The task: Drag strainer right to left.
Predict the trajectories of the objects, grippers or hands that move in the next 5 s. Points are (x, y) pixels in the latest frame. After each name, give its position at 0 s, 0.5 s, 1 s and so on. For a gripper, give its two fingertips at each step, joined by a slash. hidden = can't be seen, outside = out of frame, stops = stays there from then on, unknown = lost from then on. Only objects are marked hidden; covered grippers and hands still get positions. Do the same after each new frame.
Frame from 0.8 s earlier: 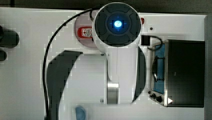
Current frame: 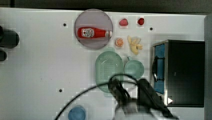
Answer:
green oval strainer: (109, 72) (109, 72) (109, 72) (109, 72) (108, 73) (105, 72) (97, 73) (83, 74) (69, 73) (59, 72) (54, 71)
gripper: (134, 109)/(118, 86) (112, 86)/(104, 70) (110, 79)/(106, 65) (110, 72)/(108, 58) (105, 82)/(104, 69) (101, 78)/(100, 66) (87, 79)/(86, 65) (73, 78)/(73, 65) (62, 80)/(62, 66) (53, 78)/(53, 64) (43, 75)/(43, 61)

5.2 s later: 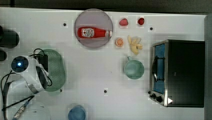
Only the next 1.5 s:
green oval strainer: (51, 70) (38, 74) (43, 74) (46, 74)
gripper: (41, 76)/(41, 63) (36, 80)/(35, 67) (40, 78)/(37, 64) (55, 58)/(44, 39)

